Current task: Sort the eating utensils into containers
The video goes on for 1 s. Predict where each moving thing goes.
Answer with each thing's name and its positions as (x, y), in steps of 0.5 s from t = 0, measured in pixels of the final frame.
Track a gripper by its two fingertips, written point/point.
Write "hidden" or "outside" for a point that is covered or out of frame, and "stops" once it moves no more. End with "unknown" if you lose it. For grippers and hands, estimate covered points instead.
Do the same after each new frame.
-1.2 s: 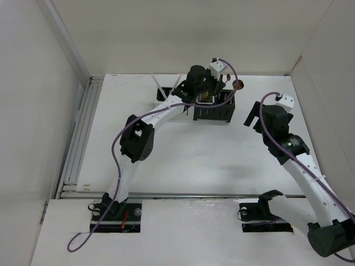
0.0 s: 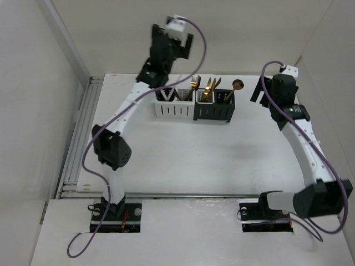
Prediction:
robot's left gripper: (162, 35)/(185, 41) (68, 108)/(90, 103) (66, 111)/(87, 102)
robot's right gripper: (257, 94)/(277, 100) (263, 89)/(282, 97) (264, 88)/(282, 96)

